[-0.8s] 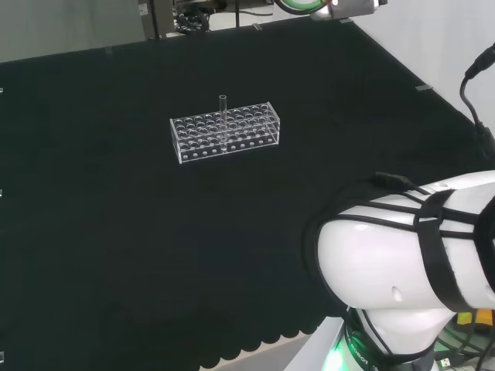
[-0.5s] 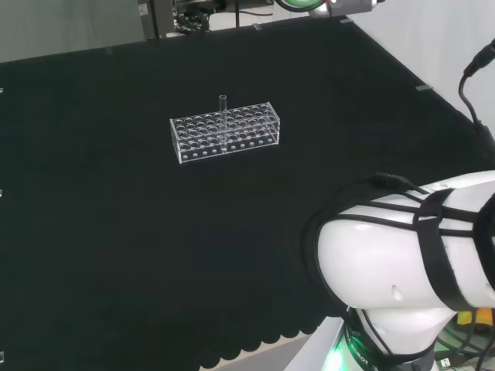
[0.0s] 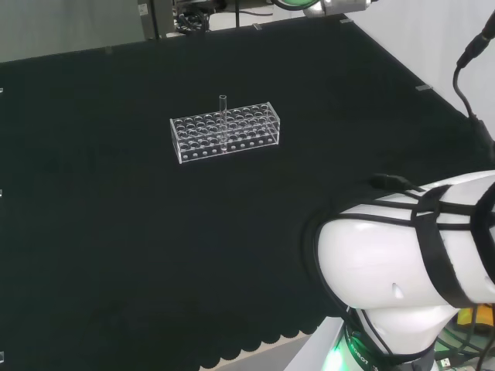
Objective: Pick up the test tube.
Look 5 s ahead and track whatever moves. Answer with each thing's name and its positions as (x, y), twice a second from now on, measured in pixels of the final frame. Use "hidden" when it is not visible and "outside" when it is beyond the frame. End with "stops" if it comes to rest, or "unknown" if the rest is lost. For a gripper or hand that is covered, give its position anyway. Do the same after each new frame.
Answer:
robot's hand: outside outside outside outside (215, 26) (213, 46) (218, 71) (227, 80) (227, 88) (225, 101) (224, 107)

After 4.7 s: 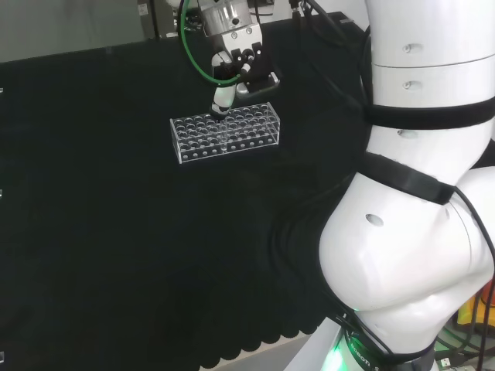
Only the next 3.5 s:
clear glass test tube: (224, 123) (224, 123) (224, 123) (223, 123) (222, 119) (222, 108) (222, 80) (223, 41)
robot's hand: (224, 105) (220, 107) (215, 106) (219, 108) (213, 101) (214, 91) (215, 71) (214, 31)

